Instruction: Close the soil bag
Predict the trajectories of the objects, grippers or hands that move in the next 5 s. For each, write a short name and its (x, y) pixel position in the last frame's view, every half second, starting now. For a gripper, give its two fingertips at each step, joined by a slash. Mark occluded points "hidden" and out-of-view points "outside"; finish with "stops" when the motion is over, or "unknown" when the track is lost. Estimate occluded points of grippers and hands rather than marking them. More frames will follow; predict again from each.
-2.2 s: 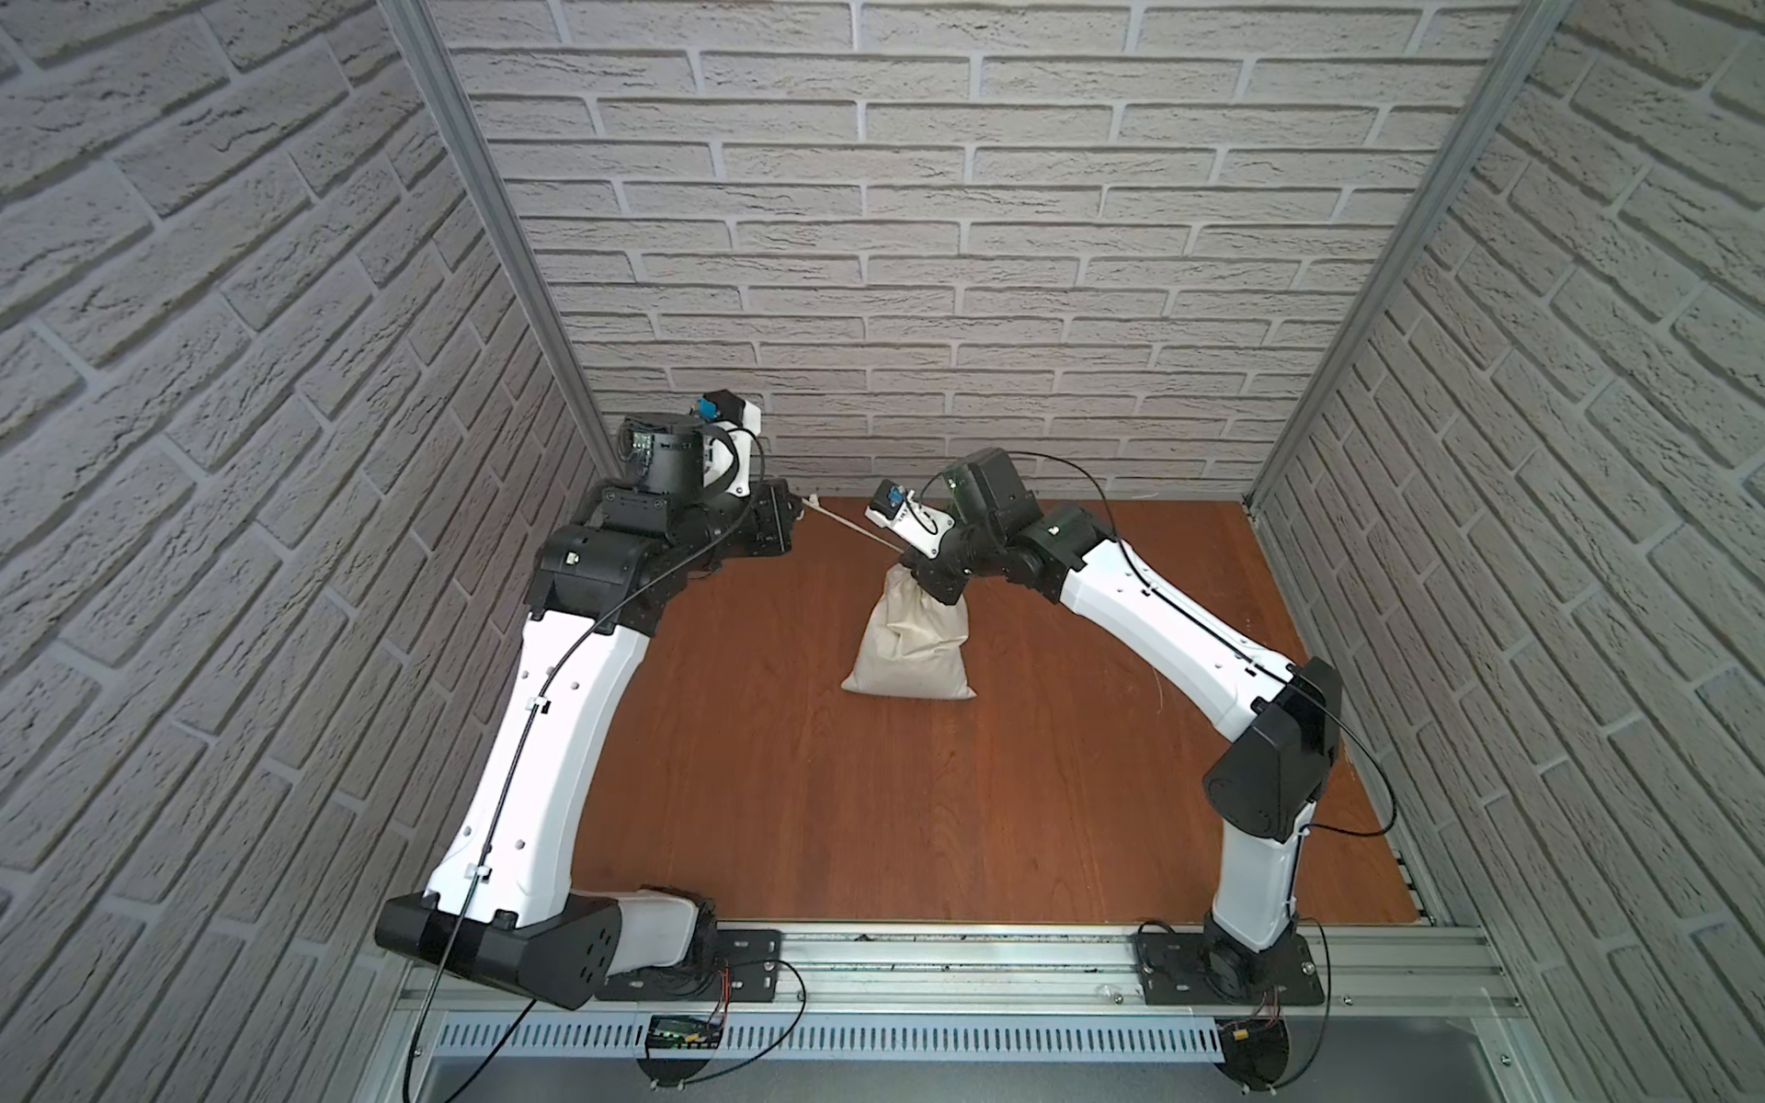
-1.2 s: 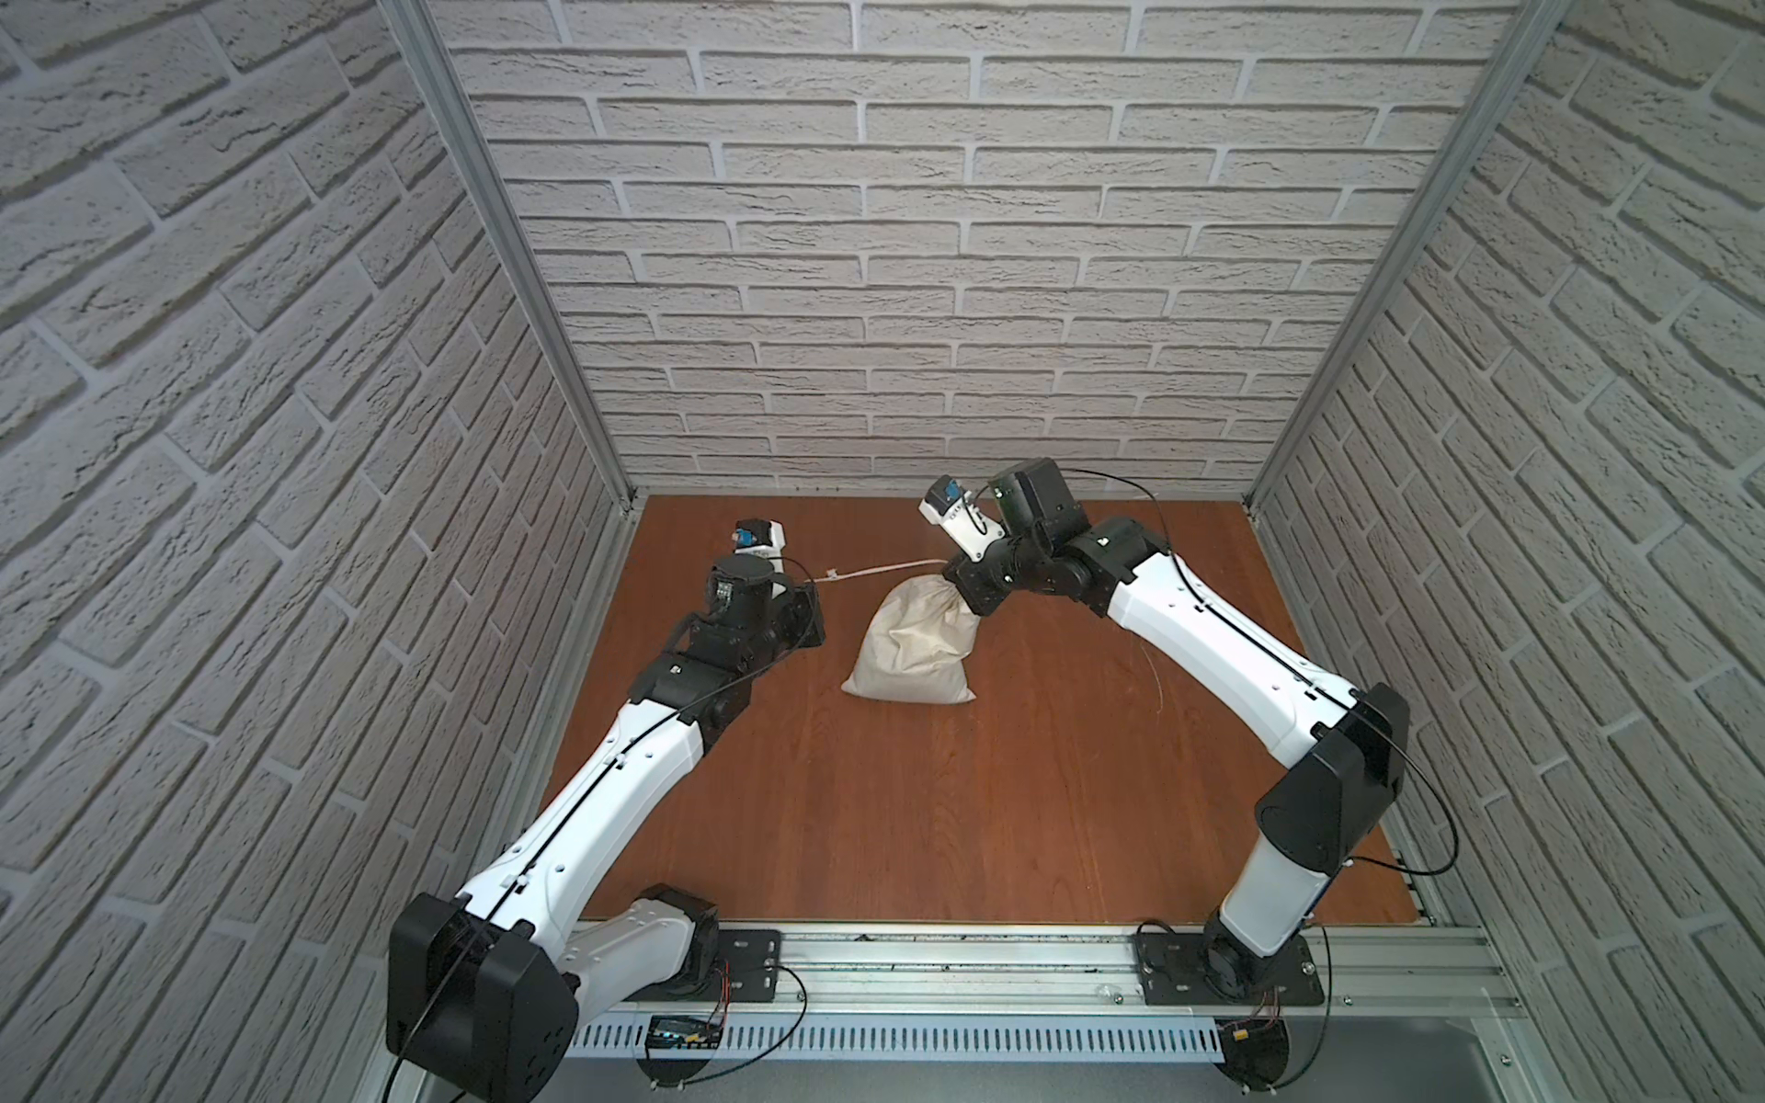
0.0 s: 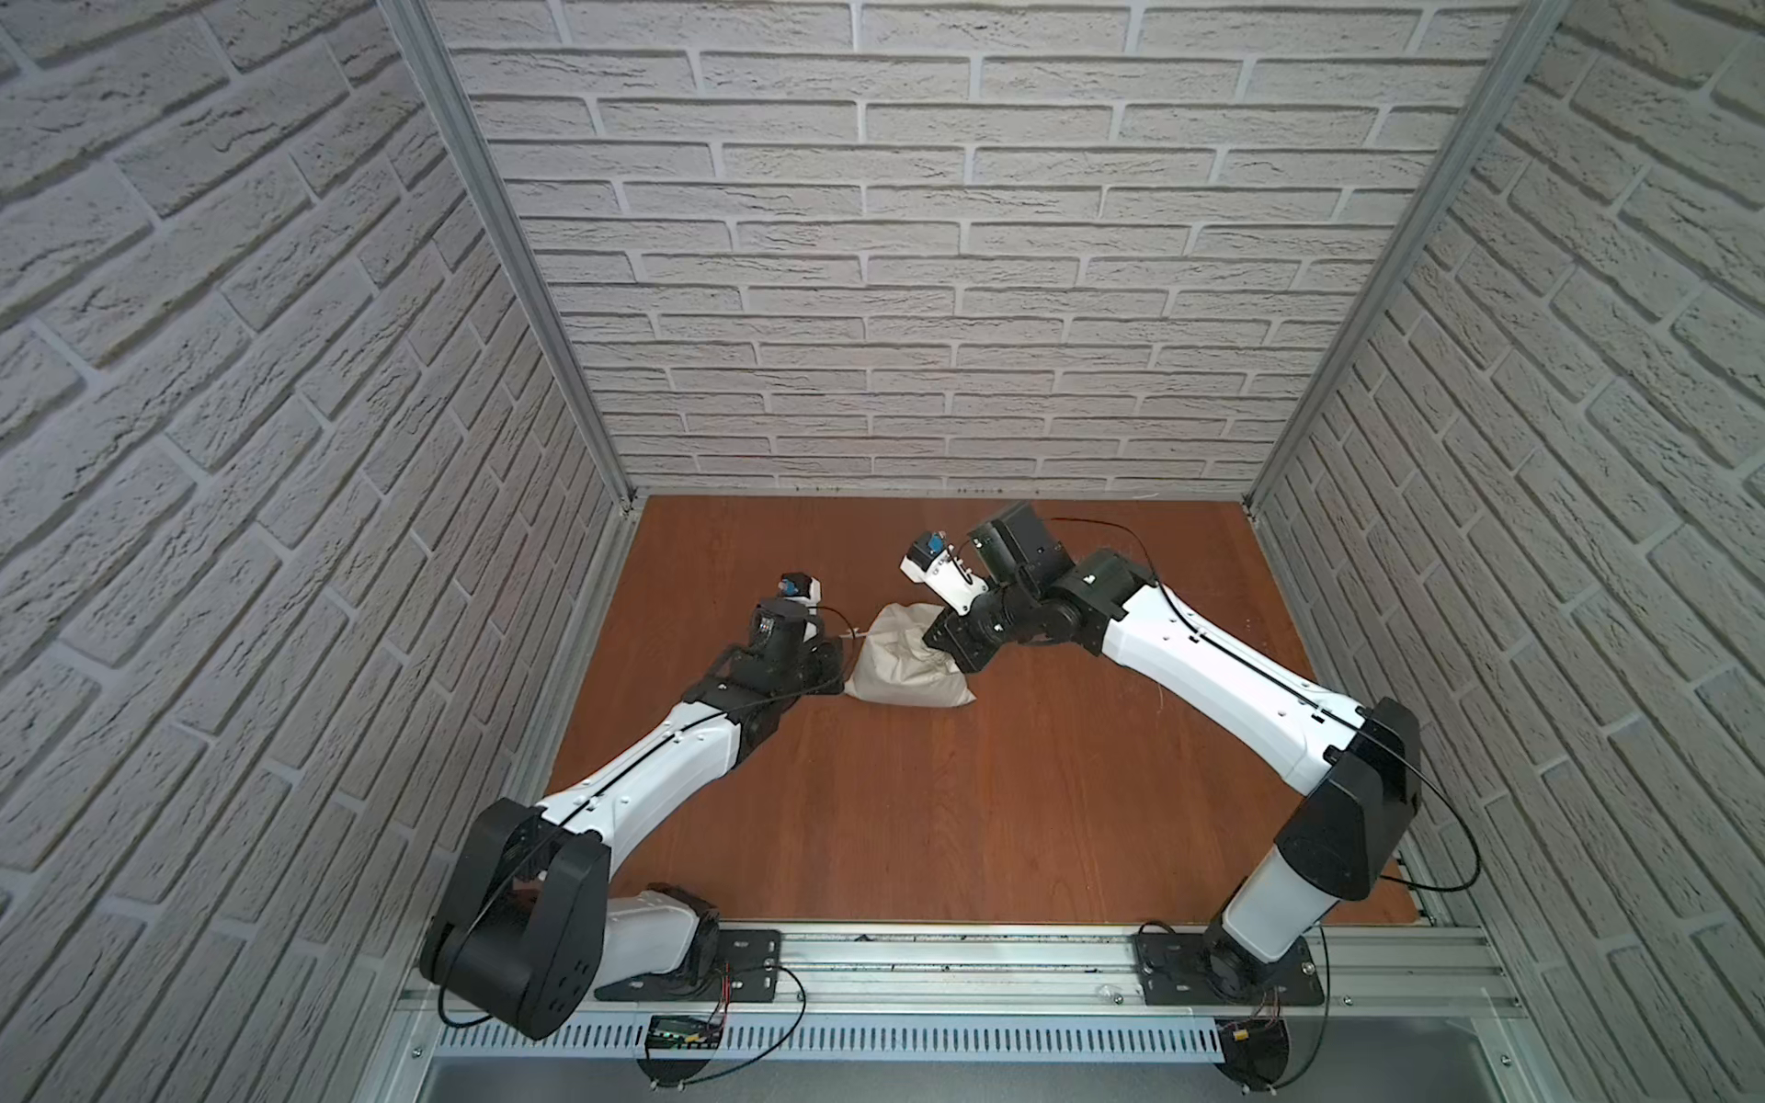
left gripper: (844, 645)/(838, 640) (871, 664)/(863, 653) (869, 662)/(863, 648) (881, 656)/(869, 636) (899, 657)/(880, 626) (902, 662)/(886, 629) (907, 664)/(893, 631) (905, 661)/(891, 632) (908, 651)/(901, 640) (913, 637)/(910, 629) (917, 600)/(915, 594)
right gripper: (924, 640)/(932, 629) (927, 644)/(935, 632) (929, 659)/(938, 648) (923, 690)/(932, 679) (915, 707)/(923, 696) (911, 717)/(919, 706) (923, 723)/(932, 712) (917, 728)/(930, 716) (920, 715)/(947, 694) (982, 648)/(993, 637) (982, 630)/(995, 619)

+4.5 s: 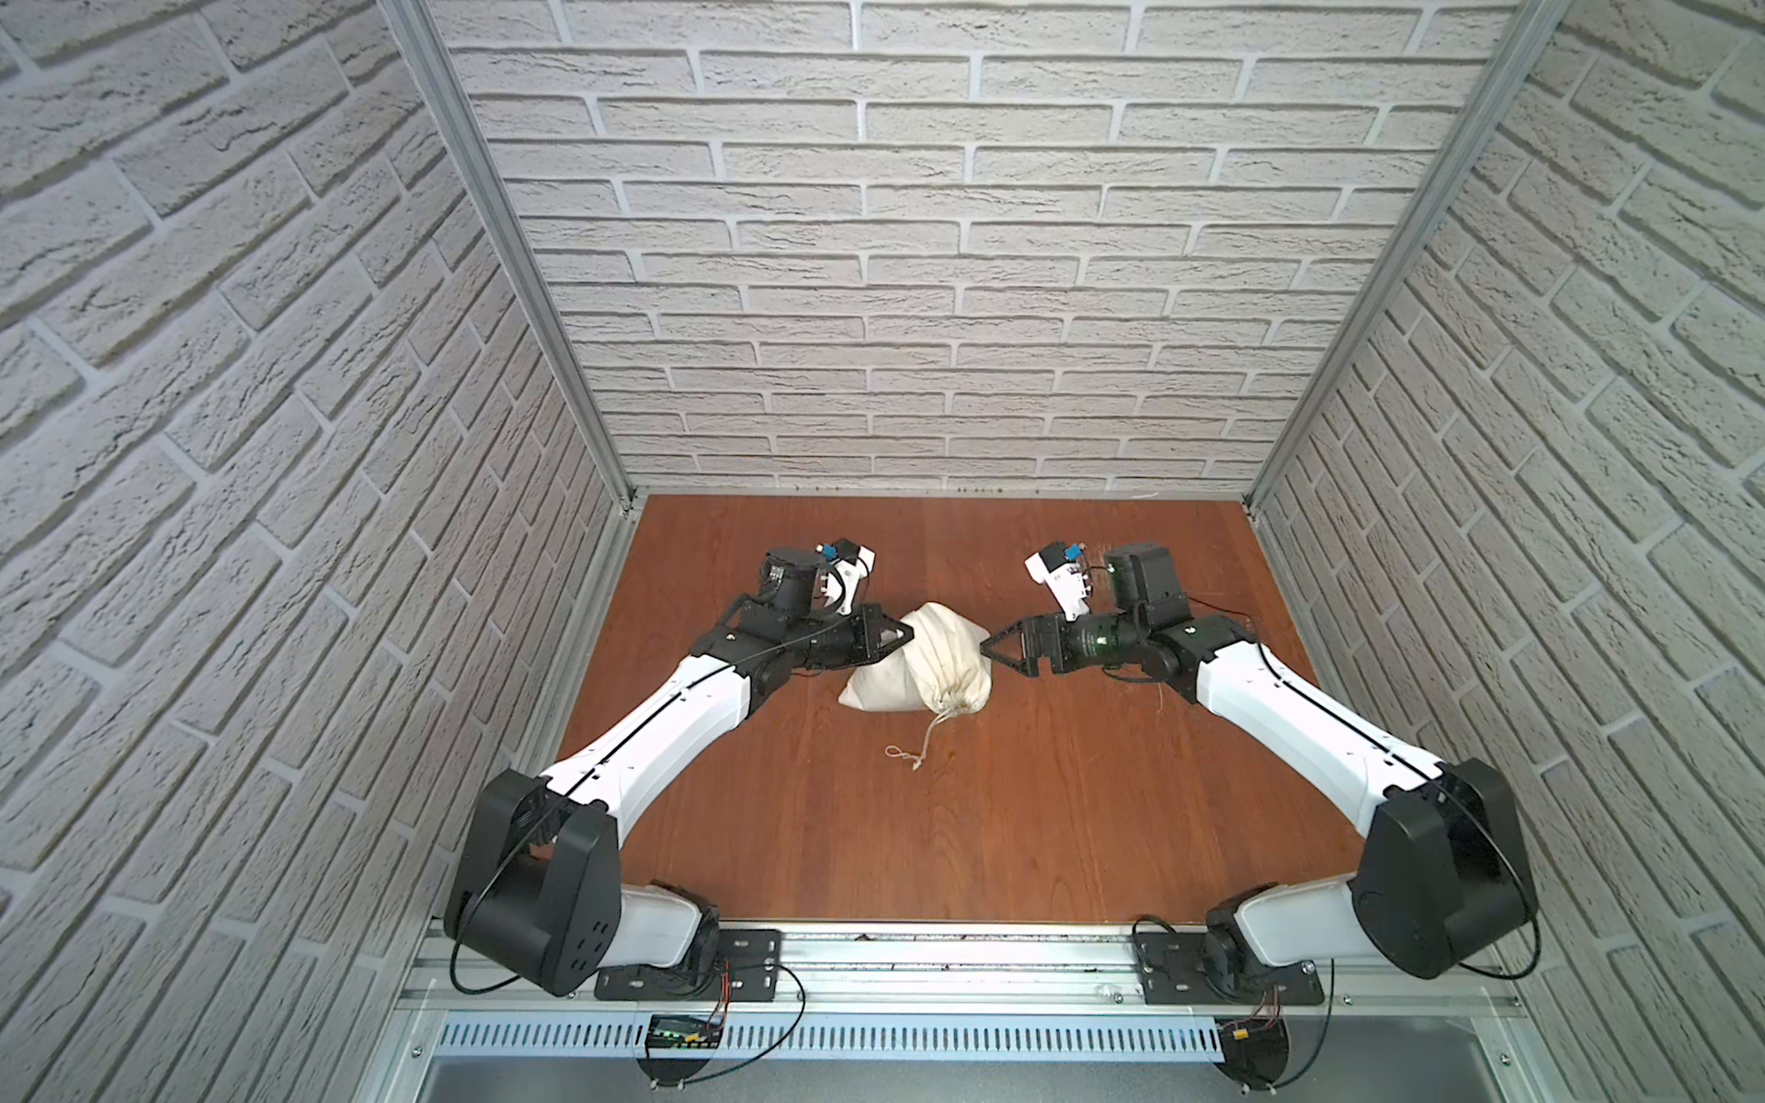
beige cloth drawstring bag: (924, 662) (926, 634) (928, 630) (929, 638) (930, 639) (936, 635) (964, 642) (990, 642) (994, 616) (1007, 560) (1036, 533)
left gripper: (913, 637)/(910, 629) (917, 600)/(915, 594) (929, 590)/(926, 583) (935, 595)/(932, 587) (928, 598)/(926, 590) (919, 598)/(916, 590) (891, 595)/(887, 586) (874, 594)/(867, 584) (875, 600)/(862, 588) (879, 596)/(847, 578) (875, 600)/(835, 583)
right gripper: (982, 648)/(993, 637) (982, 630)/(995, 619) (971, 623)/(977, 611) (960, 630)/(960, 617) (959, 640)/(962, 629) (968, 646)/(971, 638) (973, 627)/(975, 619) (979, 614)/(982, 606) (987, 588)/(990, 580) (1006, 530)/(1011, 522) (1034, 501)/(1039, 492)

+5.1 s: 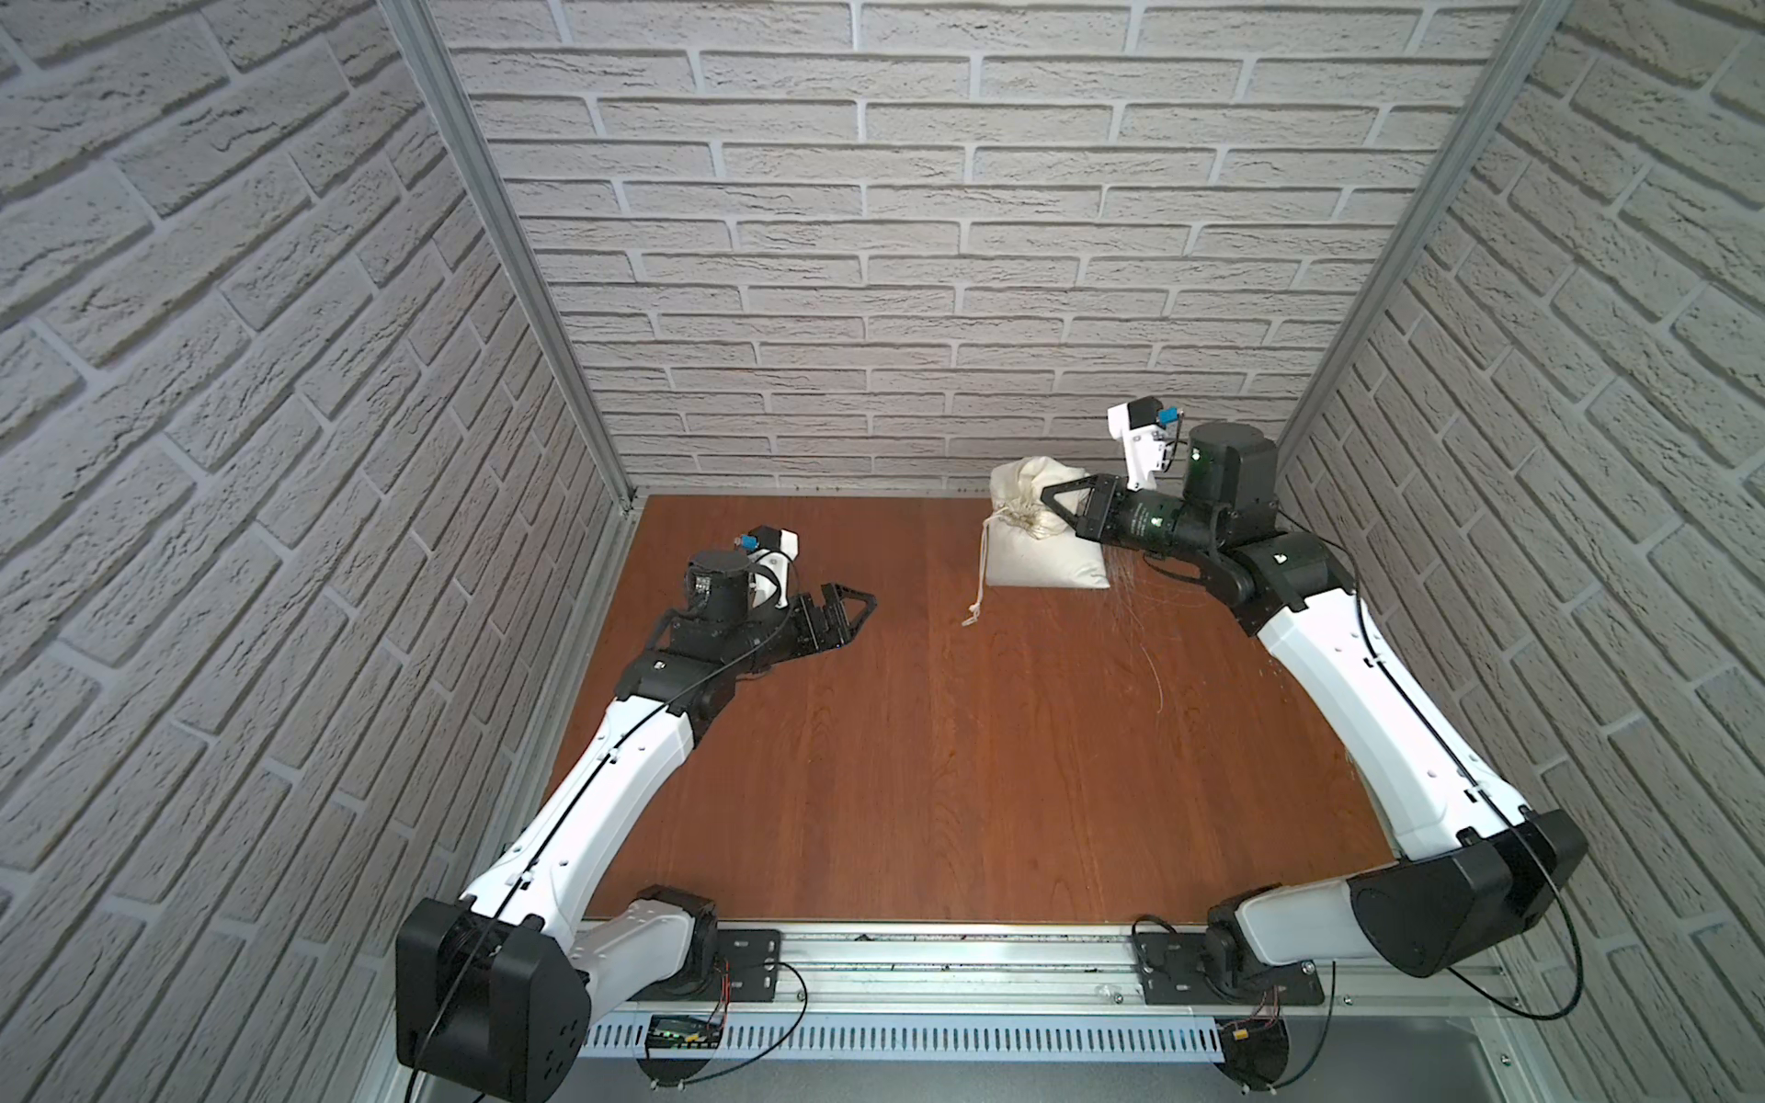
beige cloth drawstring bag: (1042, 529) (1056, 510) (1067, 494) (1063, 502) (1060, 509) (1048, 530) (1051, 536) (1054, 544) (1054, 562) stops
right gripper: (1040, 496)/(1045, 488) (1053, 478)/(1059, 470) (1064, 464)/(1070, 456) (1058, 475)/(1065, 467) (1052, 487)/(1060, 478) (1040, 508)/(1048, 500) (1044, 518)/(1053, 510) (1049, 532)/(1057, 524) (1051, 559)/(1060, 550) (1055, 576)/(1063, 568) (1058, 588)/(1066, 579)

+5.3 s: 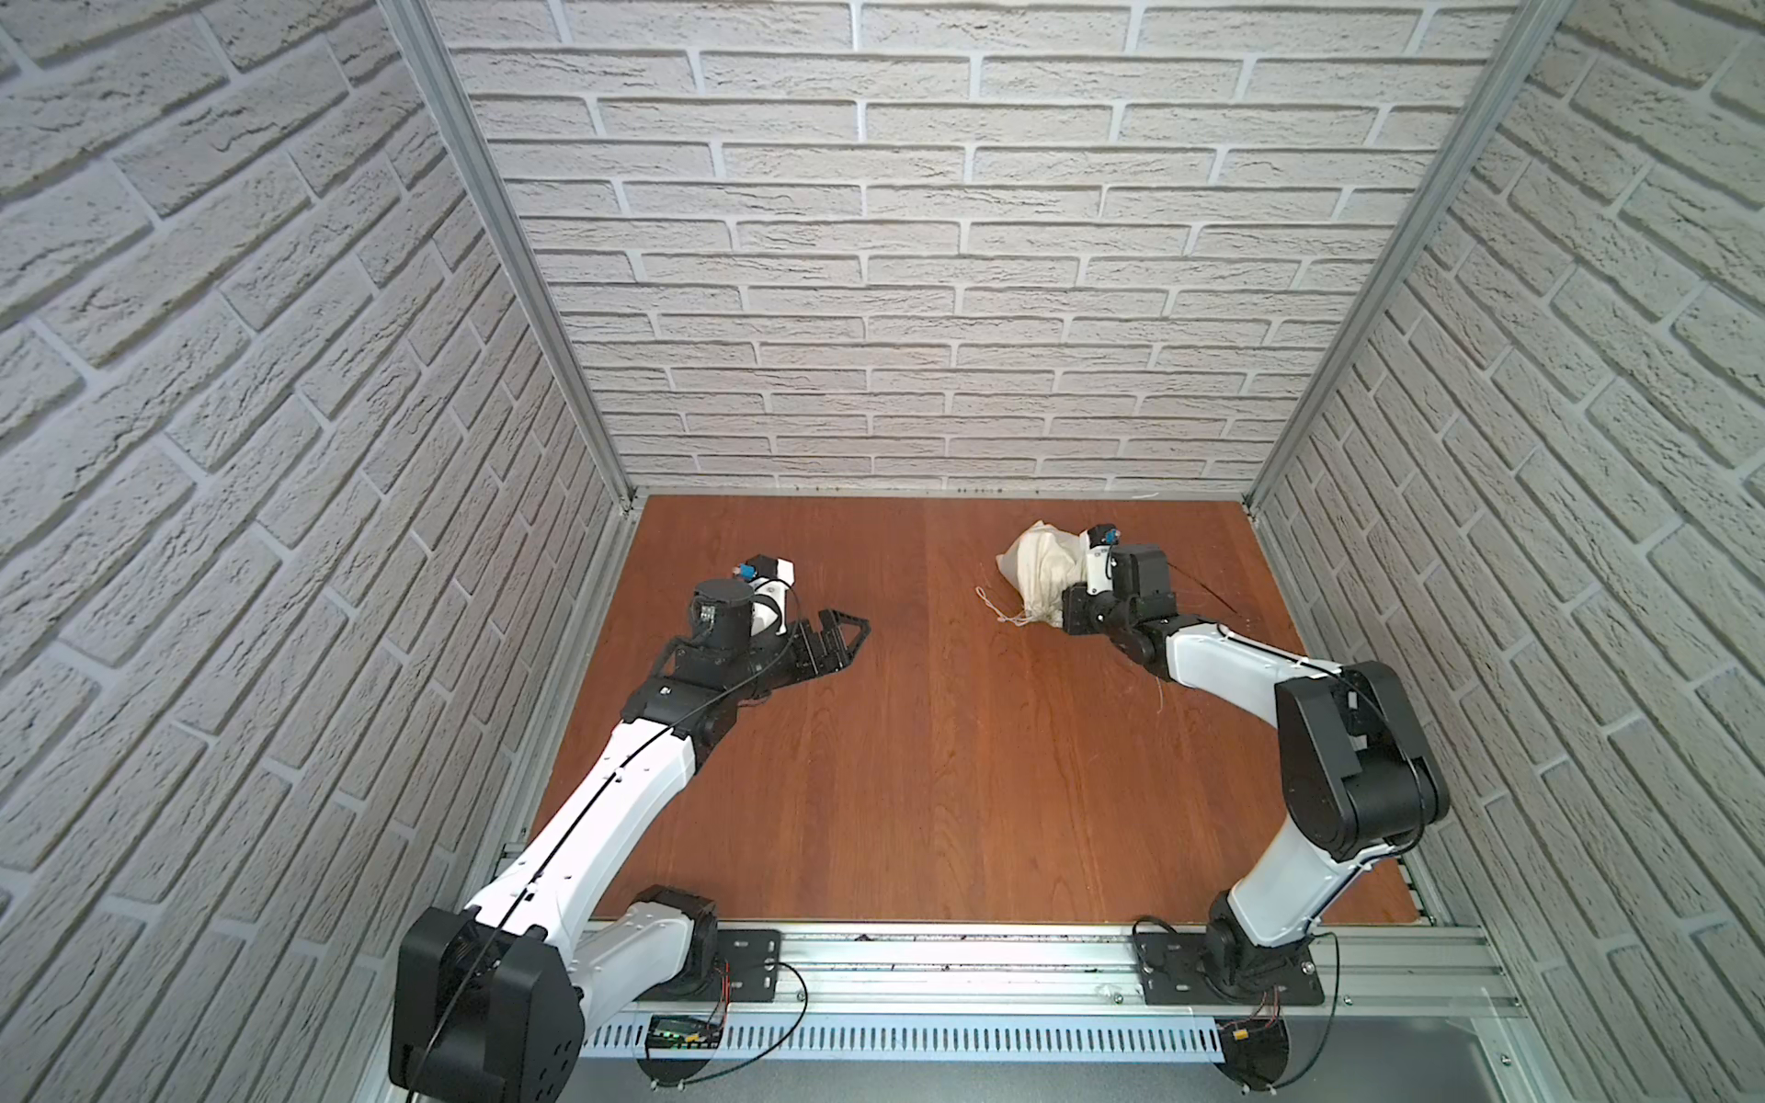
left gripper: (869, 623)/(827, 609) (872, 626)/(833, 609) (874, 626)/(833, 609) (874, 626)/(833, 609) (872, 623)/(833, 609) (869, 620)/(830, 607) (855, 618)/(819, 604) (797, 629)/(778, 585) (772, 609)/(753, 563) (731, 612)/(712, 571) (737, 650)/(719, 611)
right gripper: (1062, 593)/(1070, 585) (1067, 596)/(1076, 582) (1059, 596)/(1073, 574) (1056, 607)/(1070, 582) (1064, 598)/(1081, 574) (1067, 598)/(1084, 574) (1098, 587)/(1117, 568) (1139, 615)/(1139, 576) (1191, 623)/(1202, 582) (1163, 665)/(1168, 623) (1155, 664)/(1155, 623)

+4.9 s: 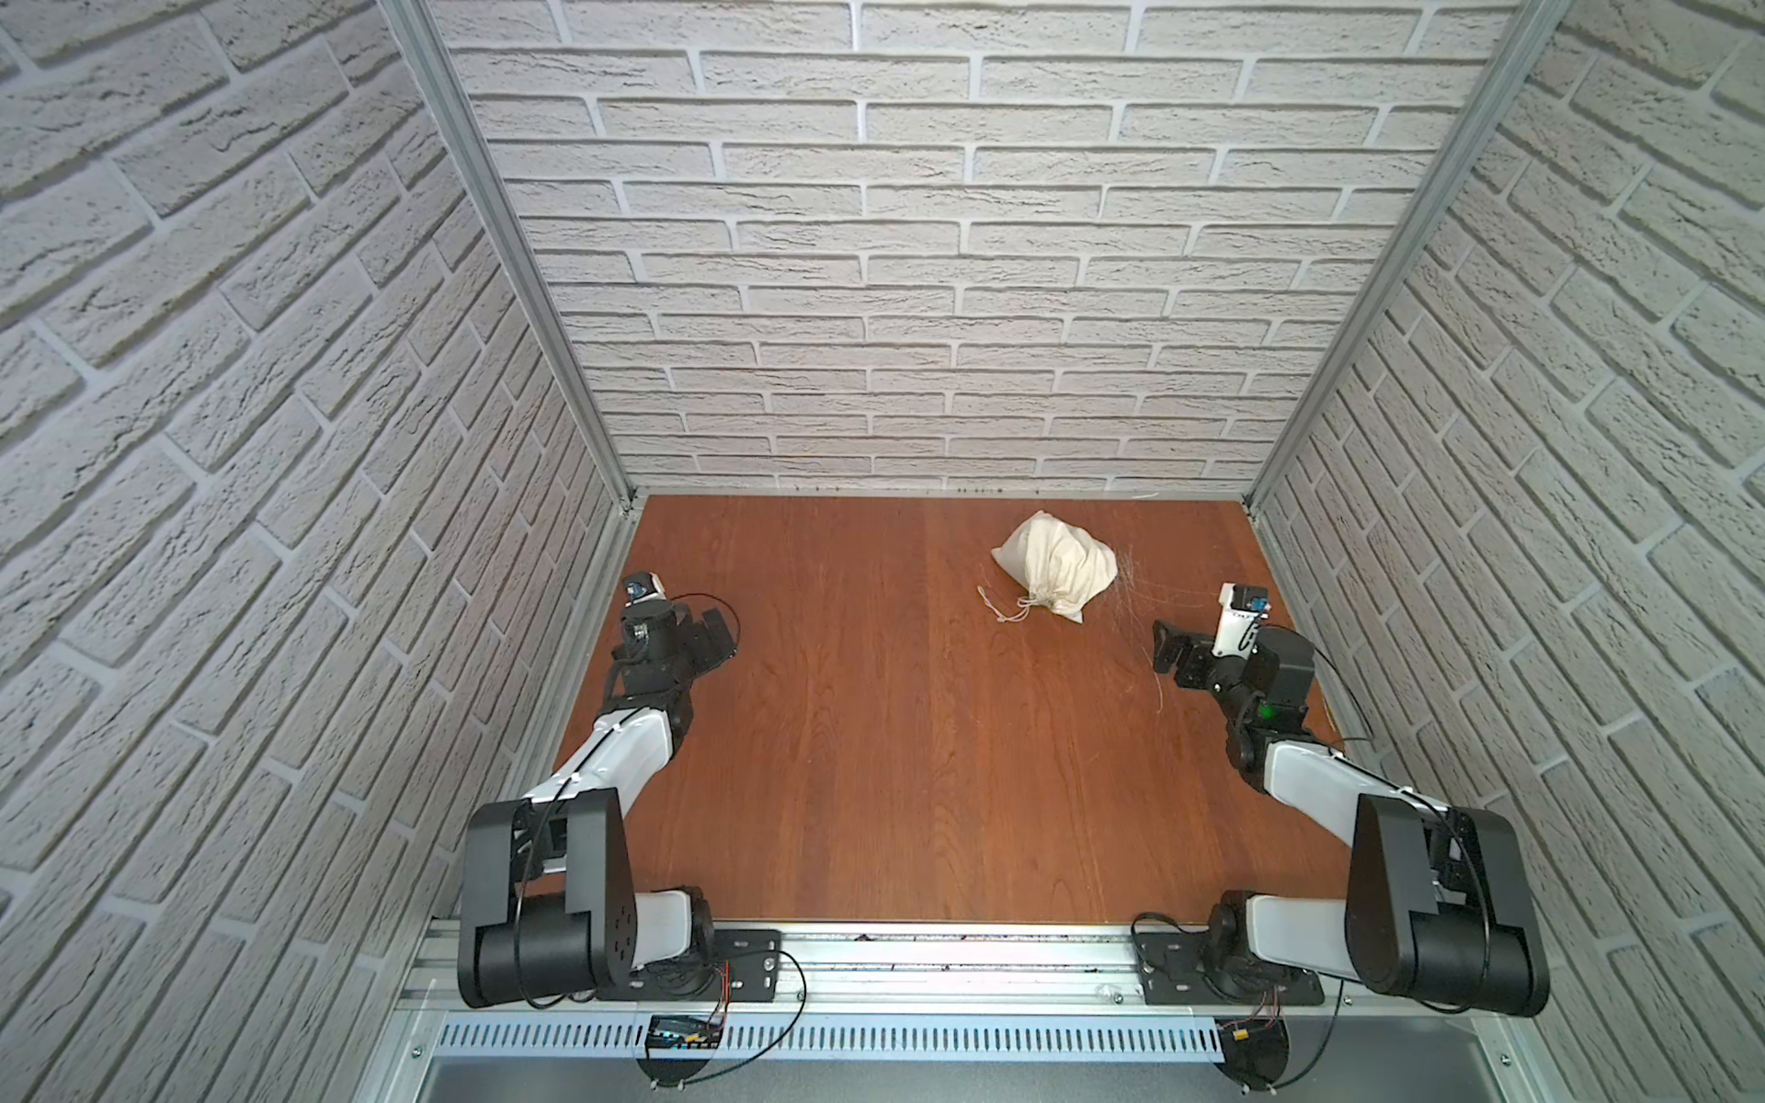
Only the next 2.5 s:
left gripper: (736, 648)/(717, 609) (744, 662)/(732, 624) (766, 689)/(761, 653) stops
right gripper: (1156, 665)/(1156, 623) (1151, 664)/(1150, 622) (1143, 674)/(1138, 630) (1126, 688)/(1121, 645) stops

